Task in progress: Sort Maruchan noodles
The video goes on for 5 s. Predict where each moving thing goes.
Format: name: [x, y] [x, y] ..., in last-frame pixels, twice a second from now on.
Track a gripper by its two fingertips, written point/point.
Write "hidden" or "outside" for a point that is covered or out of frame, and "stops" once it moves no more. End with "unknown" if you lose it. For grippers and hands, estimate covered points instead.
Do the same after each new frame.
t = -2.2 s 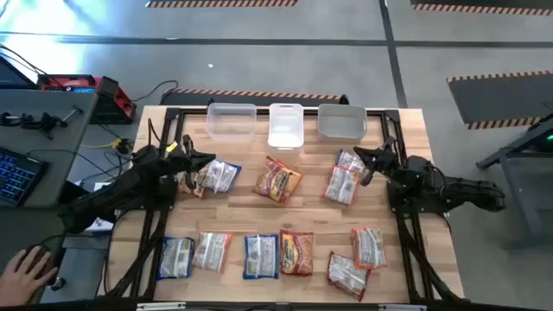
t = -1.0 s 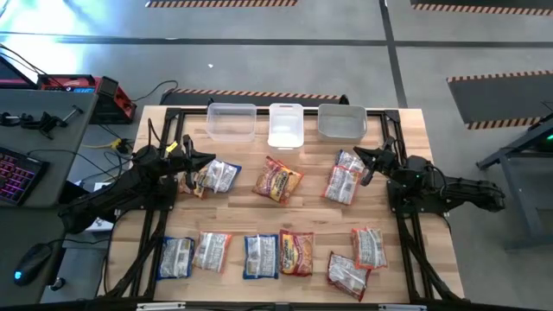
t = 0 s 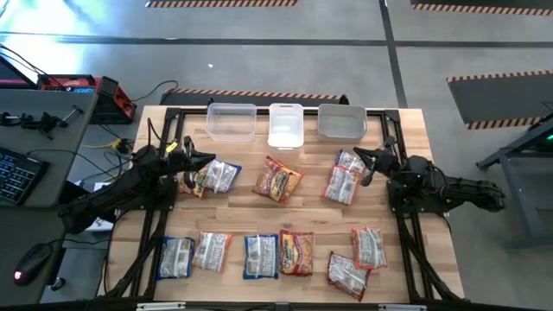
dark red noodle packet: [275, 180] [275, 180] [275, 180] [273, 180] [270, 181] [268, 182] [268, 181] [273, 172] [310, 143] [355, 118] [360, 120]
robot's right gripper: [354, 148]/[354, 148] [350, 151]/[350, 151] [327, 162]/[329, 157] [290, 174]/[296, 165] [278, 184]/[288, 179] [272, 182]/[282, 179] [276, 180]/[278, 179] [272, 172]/[273, 172] [322, 136]/[322, 136] [362, 106]/[362, 106] [361, 110]/[361, 110]

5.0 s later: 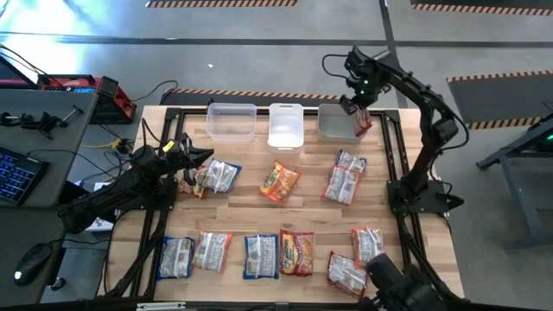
robot's right gripper: [361, 109]/[361, 109] [361, 110]/[361, 110] [364, 116]/[364, 116] [360, 119]/[361, 119] [360, 119]/[362, 117] [356, 121]/[366, 117] [354, 120]/[365, 118] [354, 121]/[365, 119] [355, 126]/[365, 126] [356, 124]/[366, 124] [359, 124]/[361, 124]

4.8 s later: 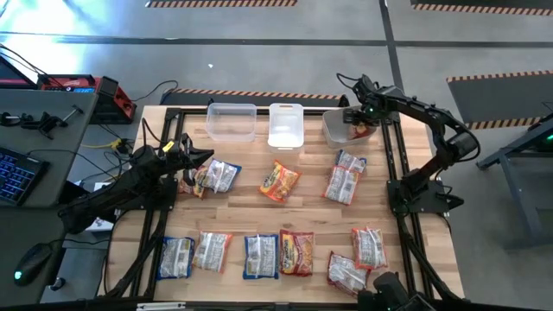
robot's right gripper: [357, 124]/[364, 124] [361, 121]/[361, 121] [364, 114]/[364, 114] [363, 112]/[363, 112] [364, 109]/[364, 109] [361, 107]/[361, 107] [361, 108]/[361, 108] [361, 116]/[361, 116] [362, 112]/[362, 112] [362, 124]/[366, 122] [351, 117]/[357, 114]

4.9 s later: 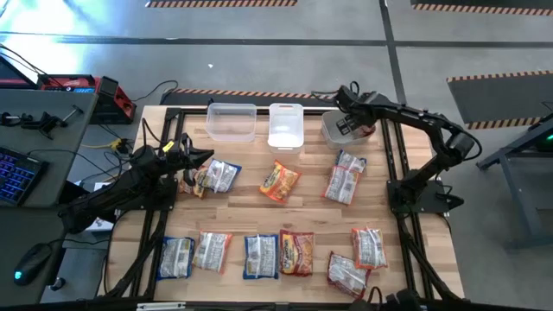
robot's left gripper: [214, 153]/[214, 153] [214, 152]/[214, 153] [214, 152]/[214, 152] [214, 152]/[214, 153] [214, 152]/[214, 152] [214, 152]/[214, 152] [214, 152]/[214, 152] [217, 154]/[217, 154] [225, 165]/[227, 169] [227, 172]/[232, 180] [223, 179]/[230, 188]
robot's right gripper: [355, 120]/[363, 115] [352, 130]/[353, 130] [359, 126]/[359, 126] [349, 126]/[349, 126] [355, 129]/[355, 129] [355, 126]/[355, 126] [352, 114]/[352, 114] [324, 121]/[324, 121] stops

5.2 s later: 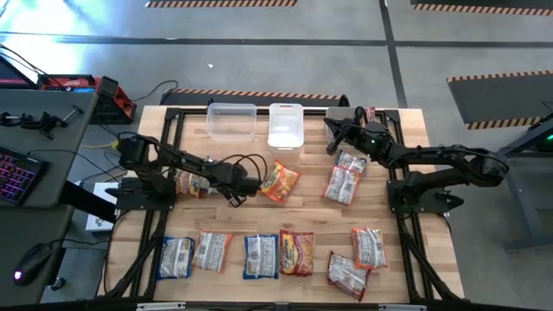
blue and white noodle packet: [216, 175] [215, 174] [221, 180] [221, 180] [221, 179] [219, 178] [219, 176] [224, 170] [230, 172] [234, 180] [234, 178]
robot's left gripper: [221, 180]/[226, 186] [220, 174]/[220, 174] [229, 167]/[230, 168] [229, 183]/[236, 190] [223, 181]/[230, 191] [222, 177]/[227, 185] [224, 182]/[224, 182] [232, 161]/[232, 161] [233, 171]/[233, 171] [251, 179]/[256, 184] [246, 177]/[253, 187]

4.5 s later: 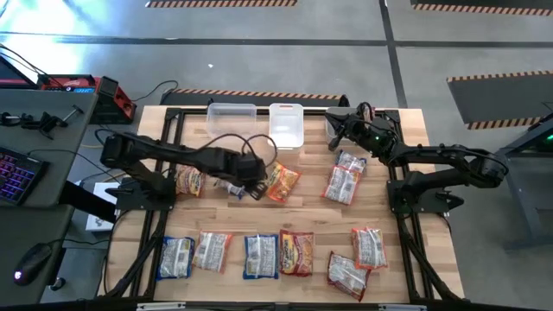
blue and white noodle packet: [234, 180] [234, 178] [234, 177] [233, 177] [229, 179] [230, 178] [236, 175] [233, 168] [230, 160] stops
robot's left gripper: [251, 179]/[256, 184] [246, 177]/[253, 187] [240, 179]/[247, 189] [236, 179]/[245, 190] [231, 182]/[237, 189] [232, 187]/[232, 187] [232, 159]/[232, 159] [225, 138]/[225, 138] [234, 164]/[240, 170] [237, 159]/[246, 170] [234, 154]/[243, 164]

